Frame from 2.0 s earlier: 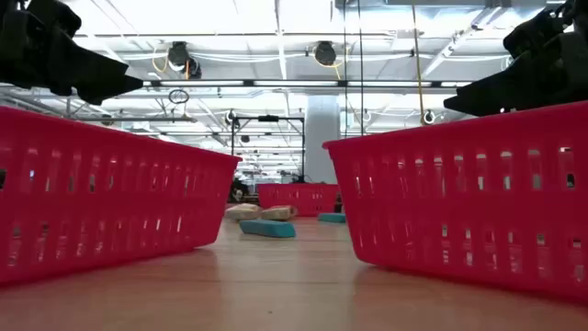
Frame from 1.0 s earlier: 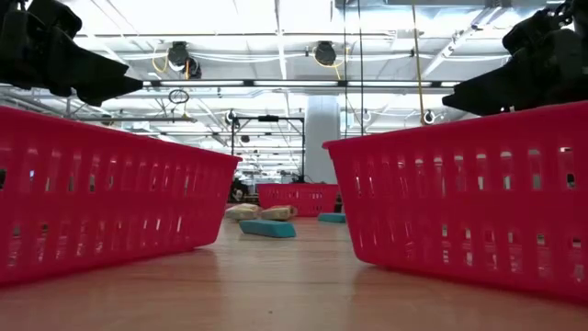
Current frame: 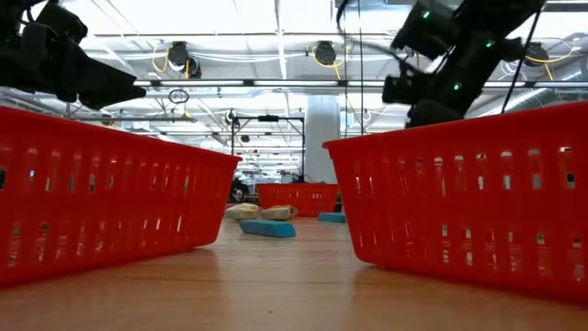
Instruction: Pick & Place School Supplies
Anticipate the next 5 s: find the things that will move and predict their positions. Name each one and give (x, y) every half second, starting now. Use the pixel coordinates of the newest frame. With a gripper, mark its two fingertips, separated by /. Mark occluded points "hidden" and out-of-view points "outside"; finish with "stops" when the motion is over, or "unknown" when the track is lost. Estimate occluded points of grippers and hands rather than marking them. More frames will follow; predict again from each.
pink-handled utility knife: hidden hidden hidden hidden hidden (356, 132) (310, 117) (293, 161) hidden hidden hidden
robot's left gripper: (147, 93)/(137, 83) (147, 95)/(137, 83) (147, 95)/(137, 83) (146, 97)/(137, 85) (146, 98)/(137, 86) (146, 100)/(136, 88) (146, 100)/(136, 88) (145, 101)/(136, 90) (145, 101)/(136, 89) (146, 105)/(138, 93) (187, 130)/(190, 129)
robot's right gripper: (398, 179)/(399, 177) (401, 185)/(405, 185) (395, 214)/(400, 212) (395, 235)/(399, 232) (391, 227)/(391, 227) (345, 131)/(346, 132) (296, 112)/(297, 113) (277, 154)/(278, 154) (288, 166)/(290, 166) (281, 158)/(288, 156) (313, 115)/(313, 113)

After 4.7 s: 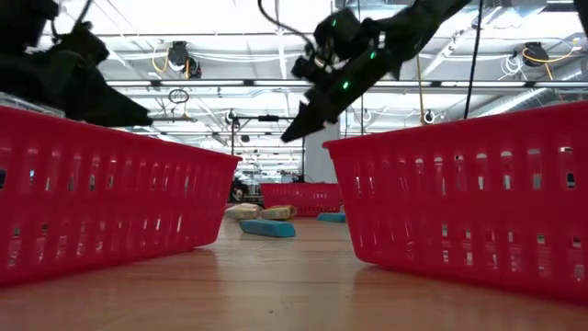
pink-handled utility knife: hidden hidden hidden hidden (220, 193) (260, 174) (300, 154) (313, 179) (314, 185) stops
robot's left gripper: (155, 124)/(152, 116) (208, 156)/(212, 161) (230, 203)/(234, 211) (228, 214)/(231, 220) (225, 195)/(226, 196) (293, 118)/(294, 118) (319, 147)/(319, 147) (327, 160)/(329, 160) (321, 145)/(327, 143) (288, 123)/(290, 120) (253, 121)/(255, 115)
robot's right gripper: (285, 139)/(289, 137) (352, 134)/(348, 130) (412, 146)/(404, 142) (420, 146)/(412, 143) (418, 144)/(411, 142) (412, 137)/(406, 136) (414, 136)/(406, 136) (415, 138)/(407, 137) (411, 143)/(405, 140) (398, 210)/(392, 202) (377, 201)/(371, 191)

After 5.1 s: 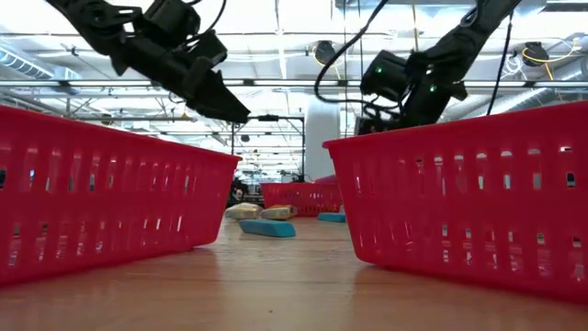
yellow snack packet: hidden (358, 211) (350, 208) (374, 158) (397, 107) (421, 57) (490, 77) (519, 113) (522, 162) (526, 210) (526, 210)
robot's left gripper: (249, 122)/(251, 116) (246, 115)/(247, 109) (244, 118)/(245, 111) (244, 118)/(245, 111) (243, 120)/(243, 114) (243, 120)/(244, 114) (243, 121)/(244, 114) (243, 121)/(244, 114) (237, 128)/(240, 121) (187, 166)/(200, 159) (127, 182)/(150, 176)
robot's right gripper: (377, 205)/(371, 195) (364, 223)/(358, 212) (370, 225)/(370, 225) (389, 219)/(389, 218) (395, 152)/(394, 152) (425, 53)/(422, 55) (522, 35)/(516, 39) (553, 120)/(524, 135) (482, 113)/(432, 137) (389, 63)/(386, 60) (421, 99)/(413, 91)

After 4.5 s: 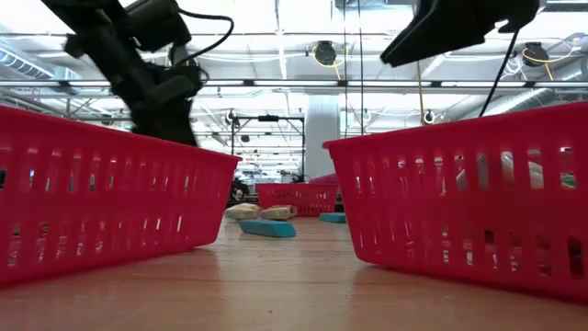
yellow snack packet: hidden hidden hidden hidden (220, 148) (259, 113) (331, 80) (435, 57) (504, 65) (515, 146) (514, 191)
robot's left gripper: (187, 166)/(200, 159) (127, 182)/(150, 176) (110, 220)/(135, 223) (132, 222)/(137, 224) (182, 185)/(184, 187) (273, 103)/(275, 100) (331, 121)/(332, 117) (438, 65)/(439, 58) (501, 83)/(505, 74) (505, 115)/(516, 79) (407, 90)/(415, 78)
robot's right gripper: (389, 63)/(386, 60) (421, 99)/(413, 91) (427, 93)/(417, 87) (424, 88)/(415, 84) (413, 95)/(407, 95) (407, 76)/(397, 87) (394, 87)/(391, 93) (398, 93)/(398, 93) stops

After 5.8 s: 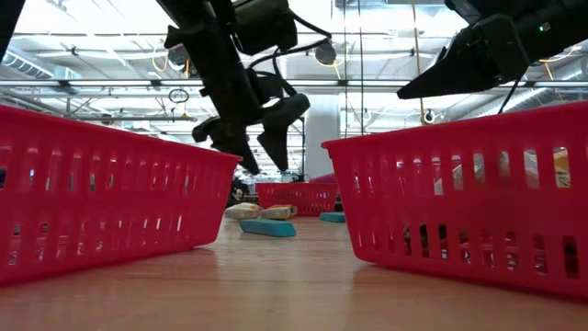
yellow snack packet: (243, 211) (243, 211) (267, 207) (266, 206) (260, 195) (273, 151) (321, 75) (380, 38) (445, 58) (496, 76) (478, 175)
yellow snack packet: (279, 212) (279, 212) (289, 210) (295, 206) (301, 206) (300, 212) stops
robot's left gripper: (259, 173)/(286, 171) (240, 195)/(269, 196) (247, 218)/(276, 219) (249, 220)/(264, 222) (244, 215)/(251, 217) (256, 165)/(261, 167) (314, 104)/(314, 102) (361, 46)/(356, 37) (443, 57)/(438, 45) (466, 124)/(463, 112) (452, 123)/(447, 90)
robot's right gripper: (400, 96)/(400, 96) (401, 98)/(401, 98) (402, 96)/(401, 95) (402, 97)/(402, 97) (403, 98)/(402, 97) (406, 102)/(403, 102) (417, 93)/(405, 99) (411, 96)/(404, 99) (401, 101)/(397, 103) stops

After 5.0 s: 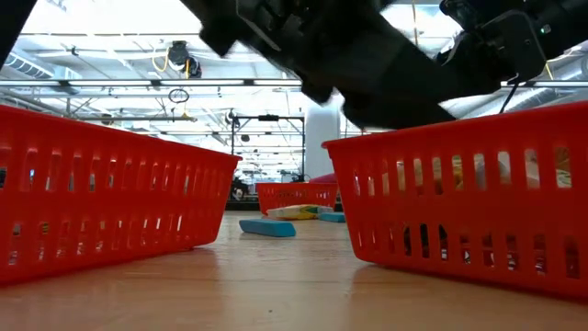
yellow snack packet: (524, 213) (524, 213) (524, 213) (524, 213) (524, 213) (524, 213) (524, 213) (524, 213) (520, 213) (510, 213) (500, 213)
yellow snack packet: (514, 191) (514, 191) (514, 191) (514, 191) (514, 191) (514, 191) (514, 191) (514, 191) (511, 192) (501, 193) (492, 193)
yellow snack packet: (478, 175) (478, 175) (478, 175) (478, 175) (478, 175) (478, 175) (478, 175) (478, 175) (474, 175) (464, 176) (455, 178)
yellow snack packet: (300, 212) (300, 212) (299, 212) (299, 210) (303, 205) (306, 181) (310, 157) (375, 81) (426, 51) (456, 88) (487, 125)
robot's left gripper: (452, 123)/(447, 90) (309, 146)/(315, 154) (305, 173)/(323, 176) (291, 208)/(308, 217) (294, 212)/(299, 215) (292, 210)/(295, 213) (303, 159)/(306, 162) (346, 109)/(347, 108) (400, 46)/(398, 39) (435, 99)/(433, 93) (436, 140)/(432, 122)
robot's right gripper: (401, 101)/(397, 103) (402, 104)/(397, 105) (402, 104)/(396, 104) (401, 104)/(396, 104) (401, 104)/(397, 104) (402, 105)/(398, 106) (414, 119)/(406, 124) (411, 110)/(404, 118) (399, 118)/(396, 123) stops

